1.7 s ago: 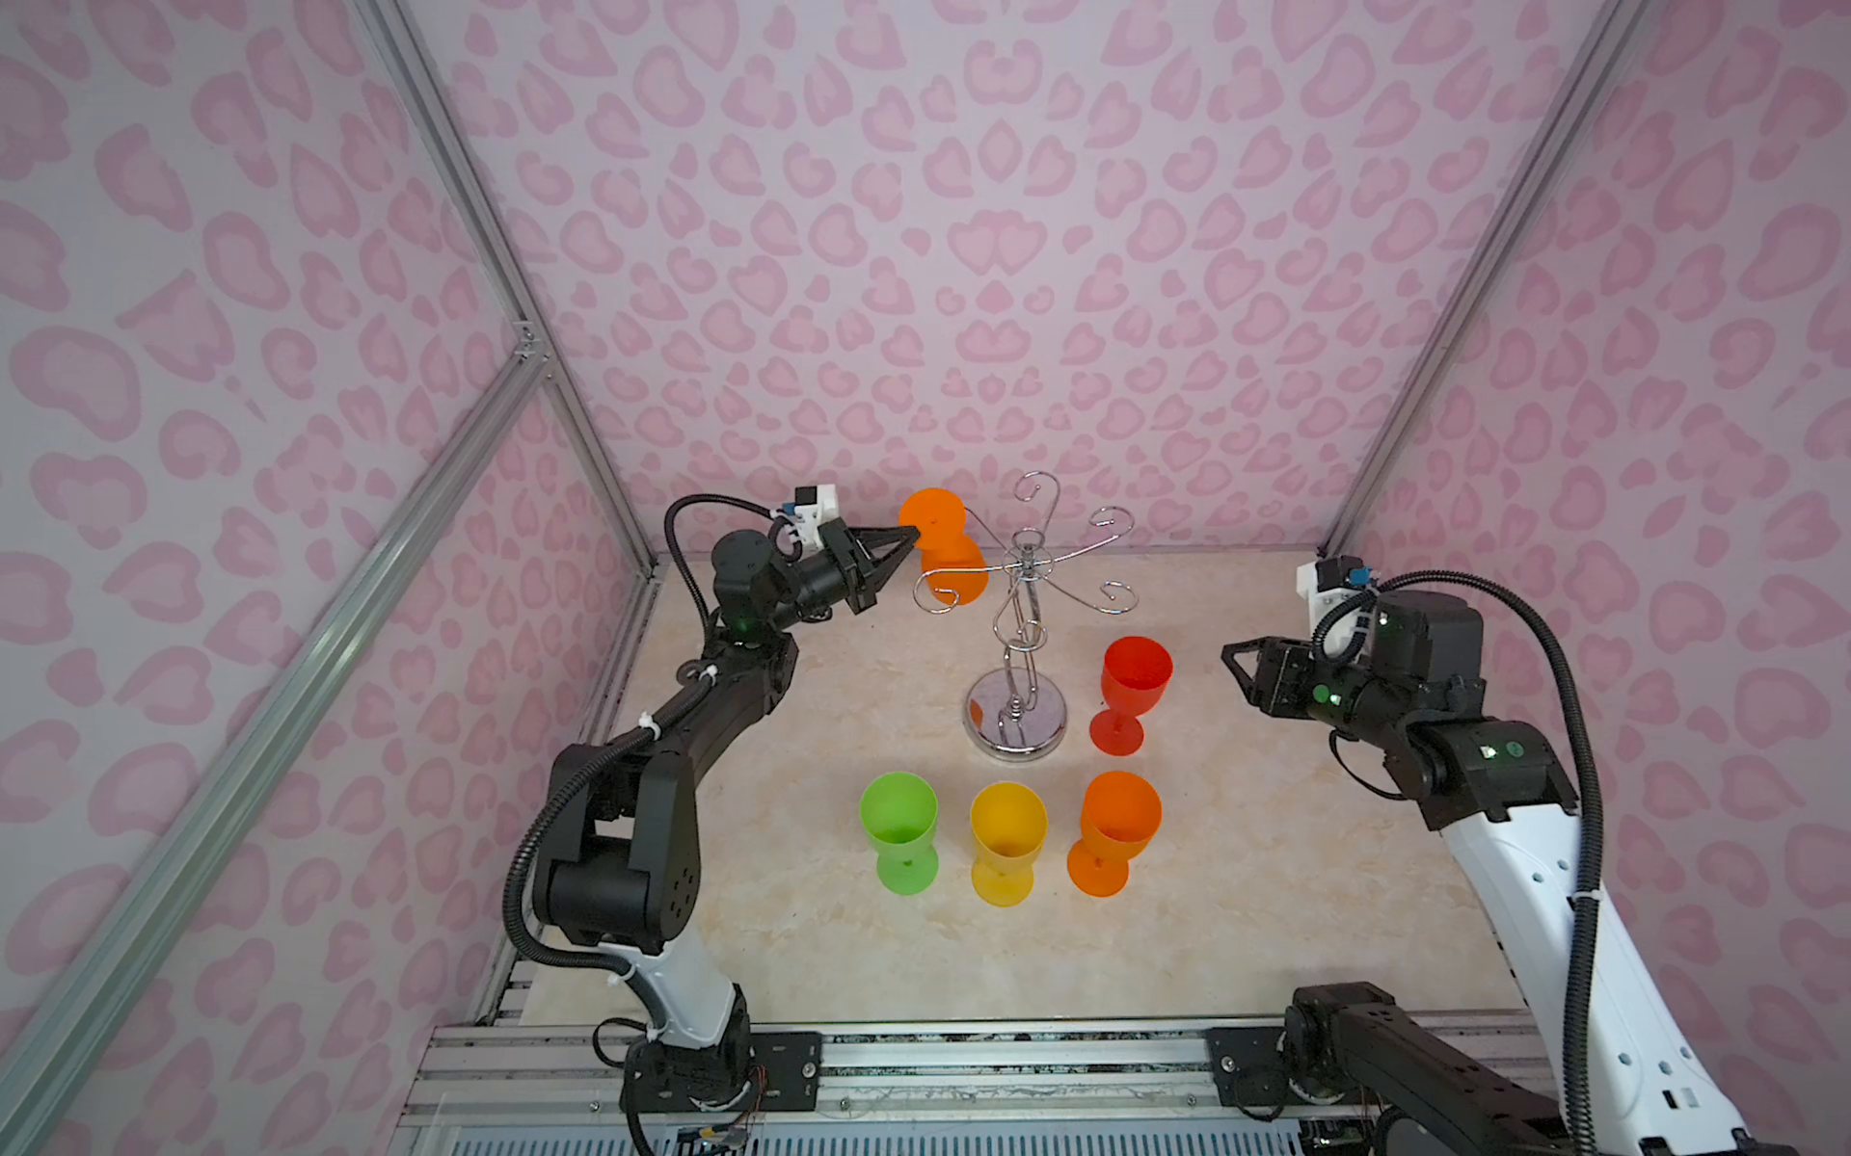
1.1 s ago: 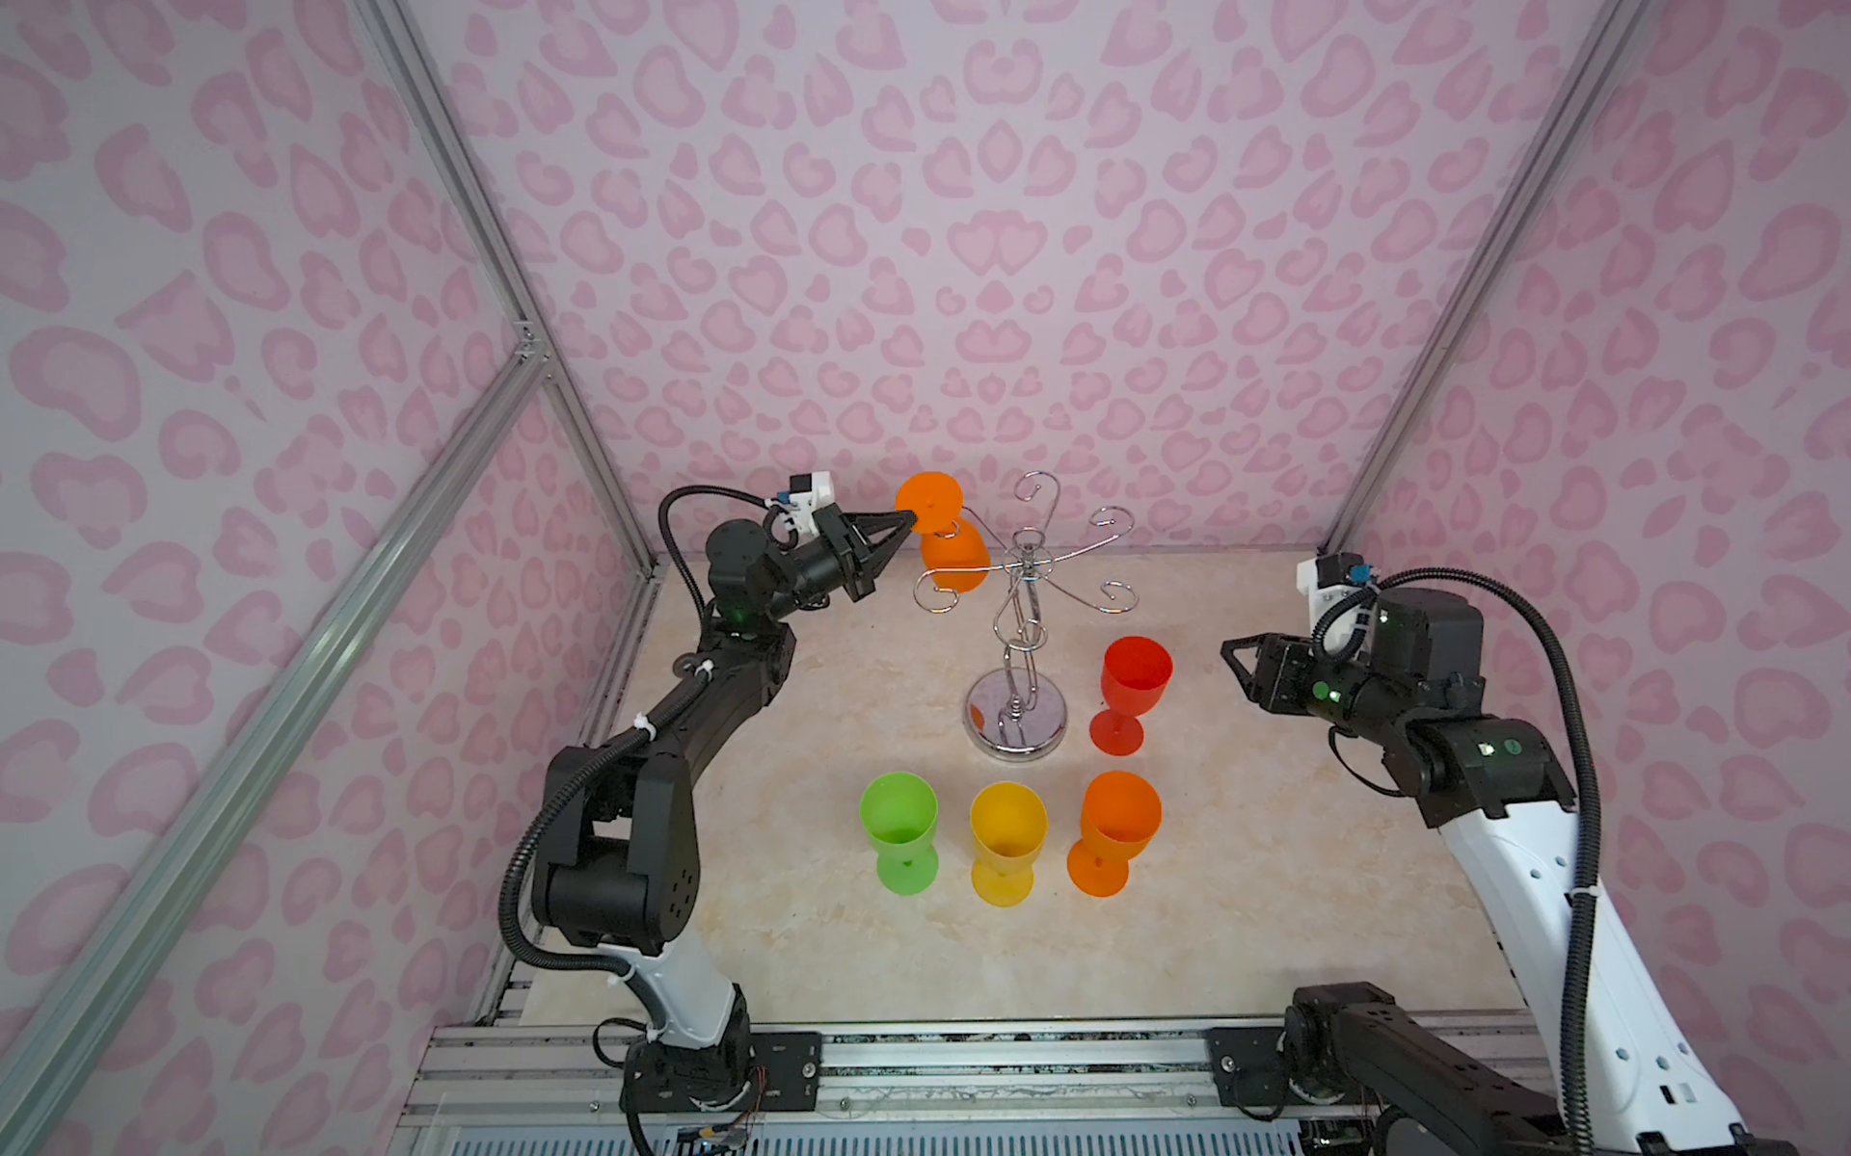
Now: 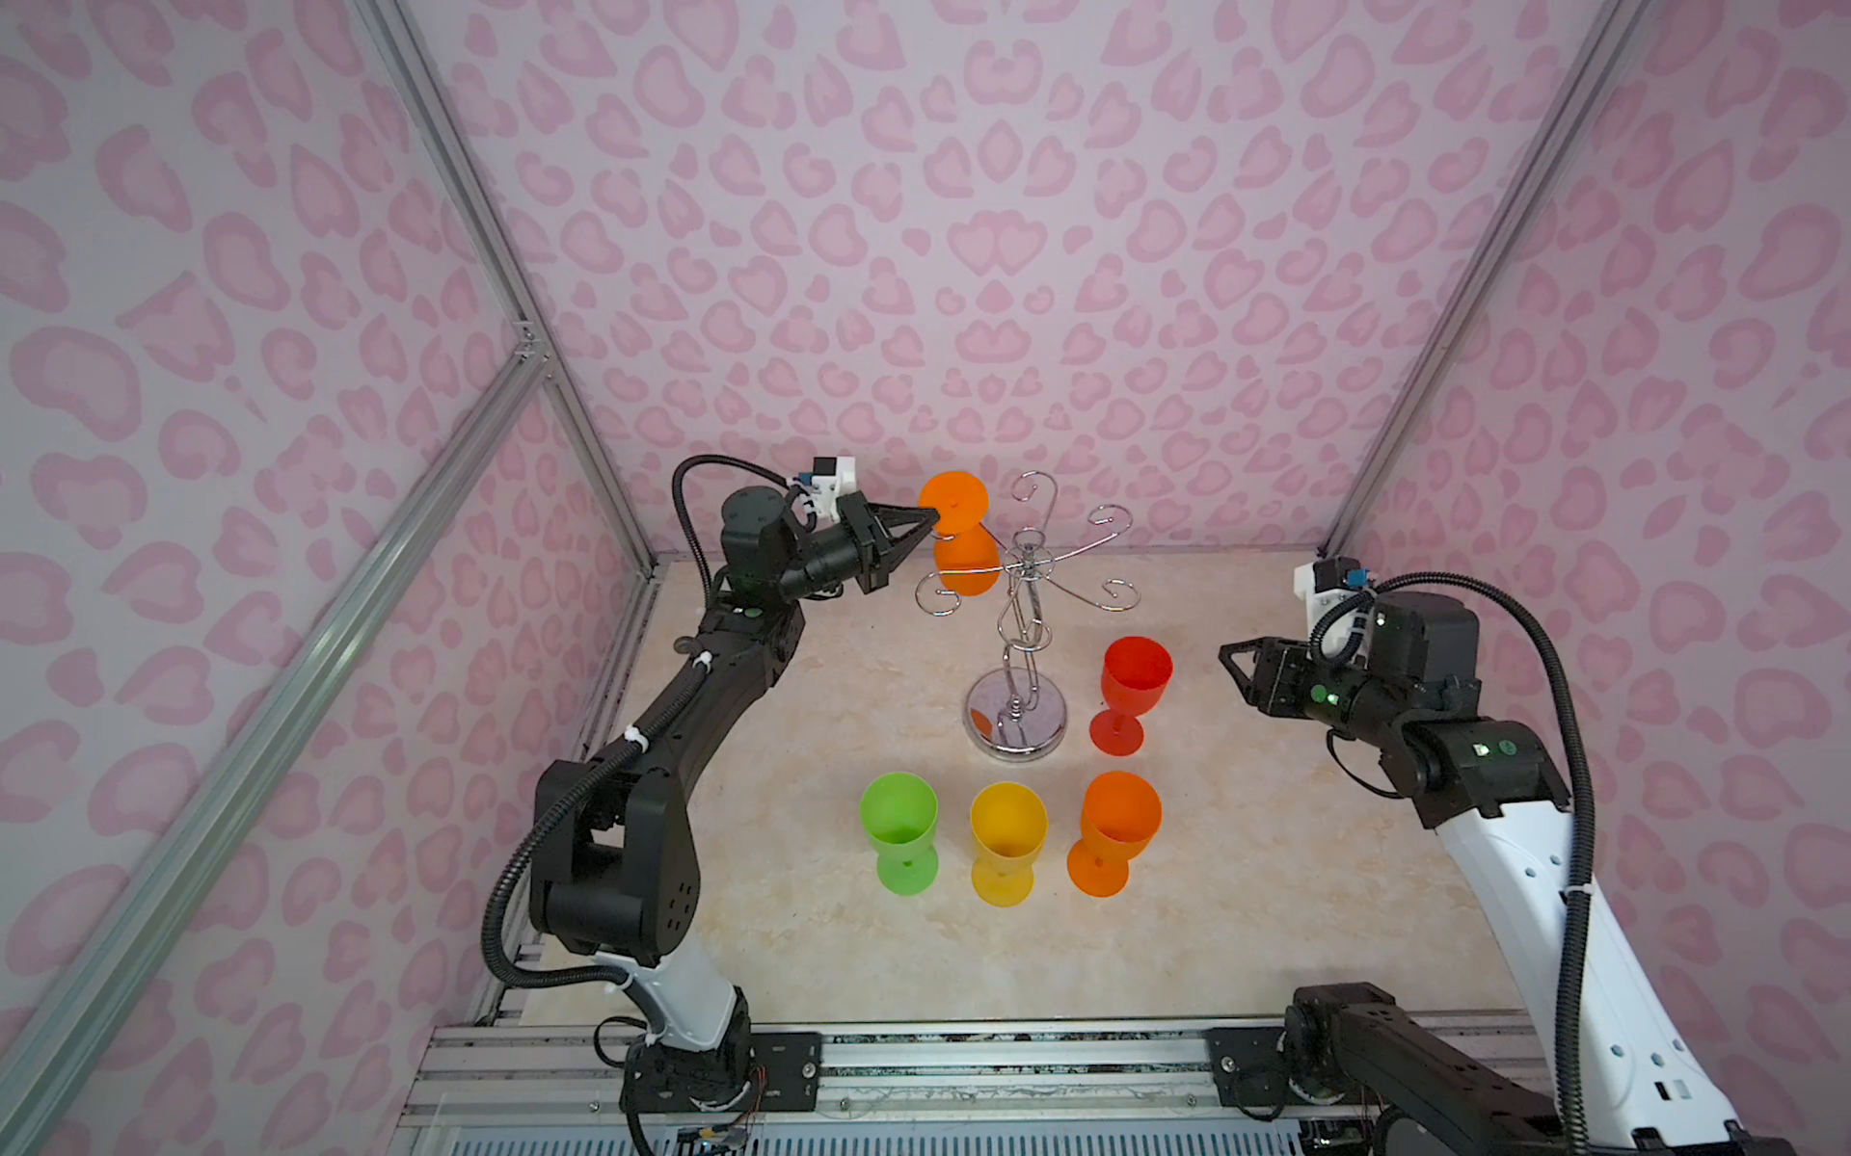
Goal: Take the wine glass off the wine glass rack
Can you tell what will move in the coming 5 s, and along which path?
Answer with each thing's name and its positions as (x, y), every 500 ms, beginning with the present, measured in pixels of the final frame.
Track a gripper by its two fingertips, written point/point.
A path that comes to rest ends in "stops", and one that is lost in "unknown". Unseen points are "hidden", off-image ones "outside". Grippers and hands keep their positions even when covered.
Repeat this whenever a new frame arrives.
orange wine glass: (963, 538) (955, 553) (952, 562) (934, 584) (883, 561) (824, 509) (1026, 506) (1108, 506) (1136, 518) (1137, 528) (1169, 516)
robot's left gripper: (937, 516)/(937, 514) (937, 530)/(937, 527) (936, 538)/(936, 536) (919, 560)/(920, 558) (839, 583)/(840, 581) (787, 531)/(787, 530) (961, 530)/(959, 530) (1017, 525)/(1014, 525) (1041, 531)/(1038, 530) (1039, 517)/(1036, 516) (1063, 534)/(1026, 518)
robot's right gripper: (1222, 652)/(1252, 655) (1220, 654)/(1250, 658) (1219, 655)/(1249, 659) (1219, 655)/(1249, 659) (1220, 657)/(1250, 662) (1212, 635)/(1235, 638) (1212, 571)/(1213, 568) (1218, 560)/(1208, 546) (1217, 550)/(1200, 534) (1190, 573)/(1182, 564) (1205, 564)/(1204, 563)

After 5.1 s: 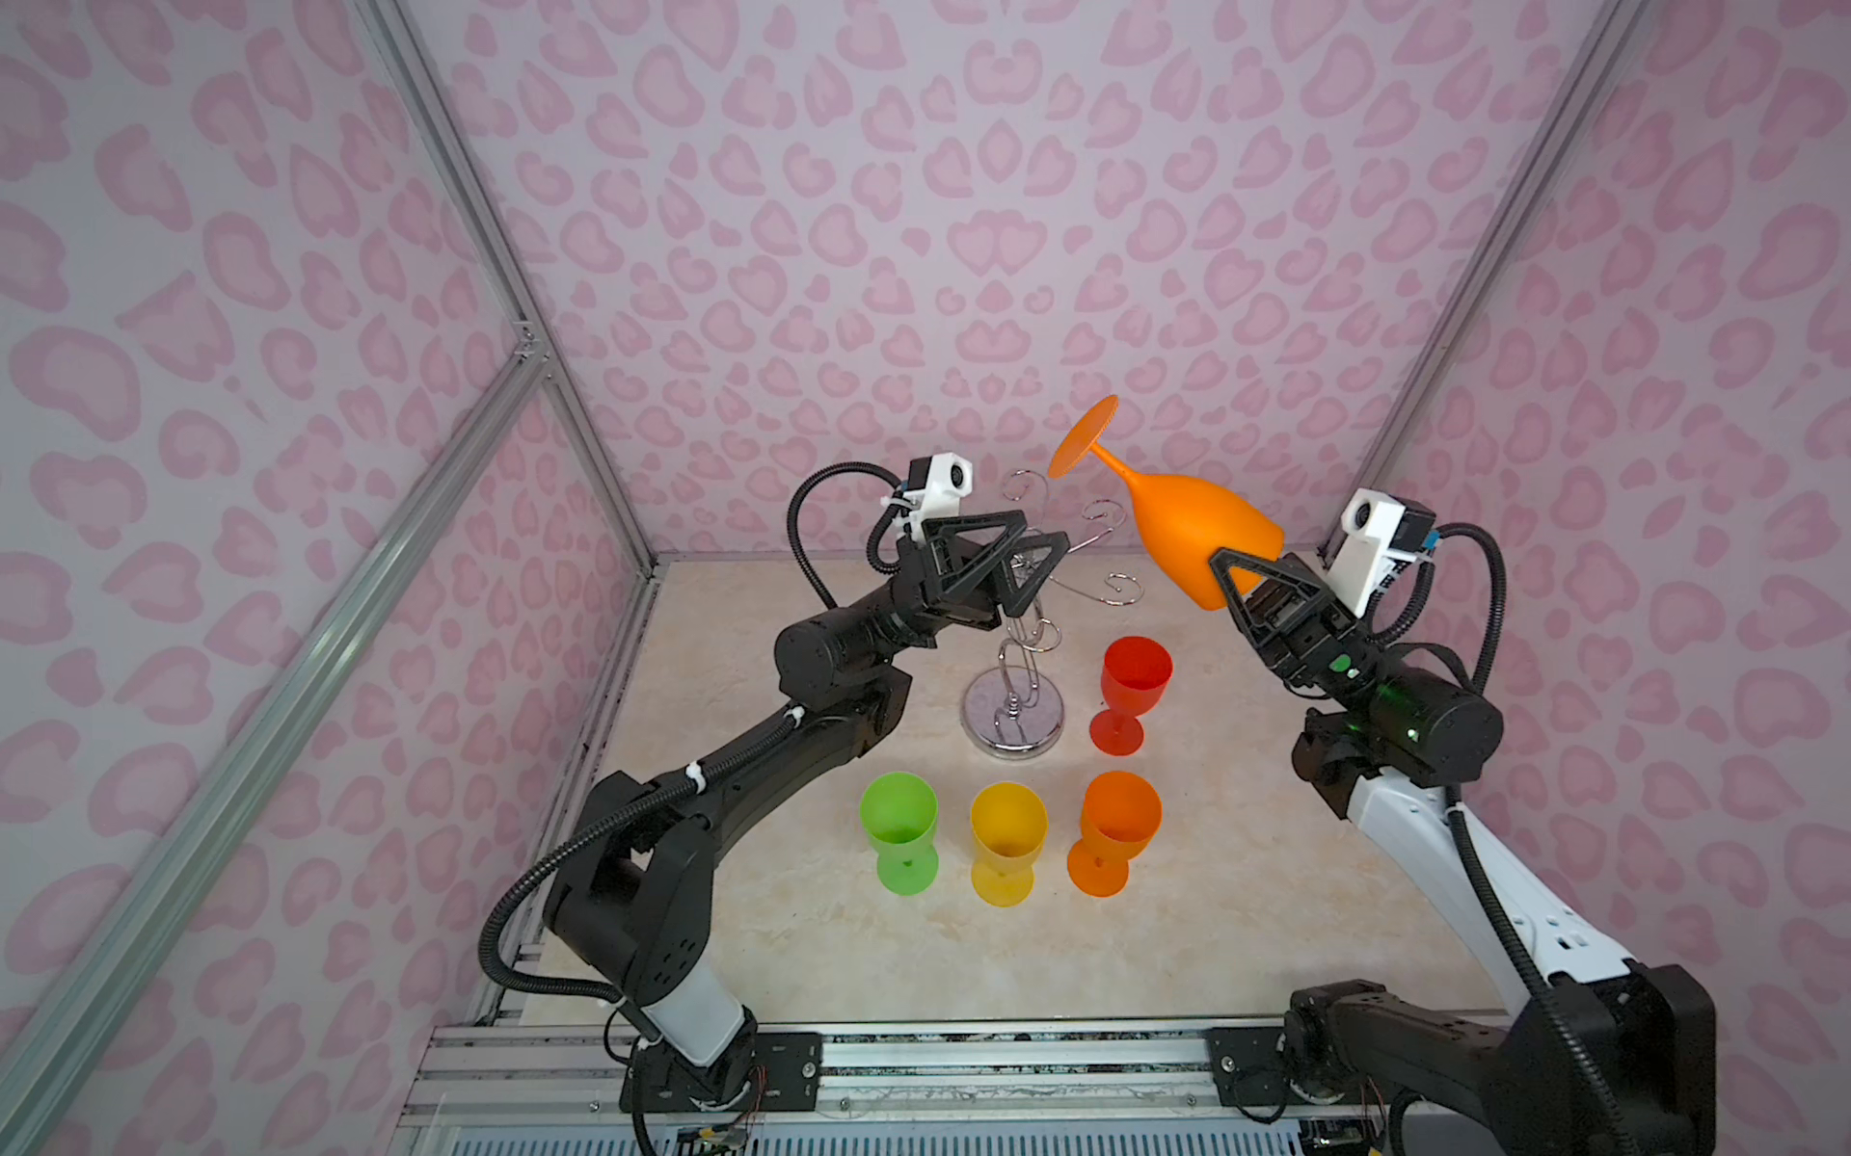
orange wine glass: (1174, 514) (1315, 523) (1263, 615) (1210, 637) (1203, 641) (1196, 644) (1186, 641) stops
robot's left gripper: (1067, 542)/(1025, 524) (1068, 583)/(1039, 586) (1040, 602)/(1030, 620) (1023, 616)/(1021, 640) (1020, 622)/(1020, 647) (1018, 626)/(1019, 652) (1016, 629)/(1018, 655) (1012, 628)/(1016, 655) (882, 583)/(925, 608) (695, 662)/(778, 646) (662, 714)/(740, 686)
robot's right gripper: (1218, 553)/(1217, 552) (1310, 508)/(1312, 509) (1242, 615)/(1243, 615) (1183, 627)/(1184, 627) (1171, 636)/(1172, 636) (1163, 637)/(1173, 636) (1161, 621)/(1178, 620) (1166, 606)/(1192, 604) (1236, 568)/(1268, 568) (1224, 651)/(1295, 652) (1232, 679)/(1312, 690)

